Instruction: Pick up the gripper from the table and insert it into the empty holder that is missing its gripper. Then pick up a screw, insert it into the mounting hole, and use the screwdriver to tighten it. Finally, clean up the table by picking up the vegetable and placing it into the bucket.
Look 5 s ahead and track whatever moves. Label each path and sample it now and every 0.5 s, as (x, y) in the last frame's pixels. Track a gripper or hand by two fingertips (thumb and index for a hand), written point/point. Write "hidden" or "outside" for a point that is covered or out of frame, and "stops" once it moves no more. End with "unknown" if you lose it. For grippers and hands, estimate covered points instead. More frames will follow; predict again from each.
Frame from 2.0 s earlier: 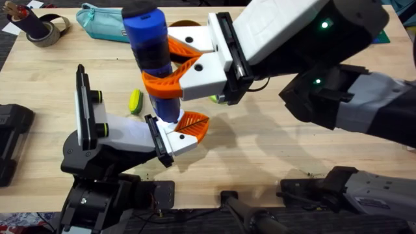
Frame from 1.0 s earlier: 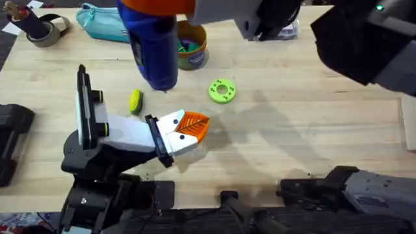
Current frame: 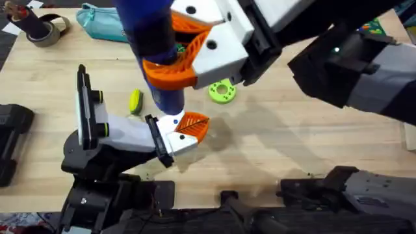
blue electric screwdriver: (153, 47) (156, 60) (157, 64) (157, 64) (156, 67) (156, 69) (155, 63) (159, 34) (155, 31) (148, 47) (156, 67)
robot's right gripper: (135, 60)/(135, 59) (138, 70)/(137, 69) (142, 73)/(142, 73) (142, 73)/(141, 73) (142, 73)/(141, 73) (140, 77)/(140, 77) (138, 72)/(138, 71) (132, 26)/(131, 26) (124, 17)/(124, 16) (122, 50)/(122, 50) (141, 78)/(141, 78)

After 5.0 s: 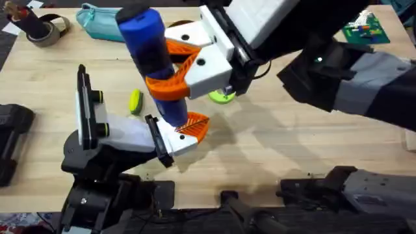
blue electric screwdriver: (156, 67) (154, 58) (154, 58) (153, 61) (151, 63) (150, 65) (150, 66) (151, 67) (152, 69) (152, 70) (181, 53)
robot's right gripper: (141, 78)/(141, 78) (138, 69)/(138, 69) (137, 69)/(137, 68) (135, 73)/(134, 73) (135, 74)/(135, 73) (135, 74)/(135, 74) (136, 76)/(136, 76) (137, 77)/(137, 76) (138, 78)/(137, 78) (138, 79)/(138, 78) outside

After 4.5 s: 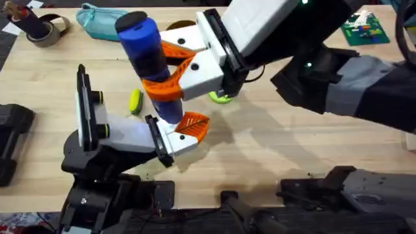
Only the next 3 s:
blue electric screwdriver: (152, 70) (181, 53) (211, 37) (228, 27) (228, 28) (235, 36) (258, 40)
human hand: outside outside outside outside outside (219, 87)/(257, 47) (238, 68)/(256, 60)
robot's right gripper: (138, 79)/(138, 78) outside (196, 2)/(196, 2) (210, 9)/(210, 8) stops

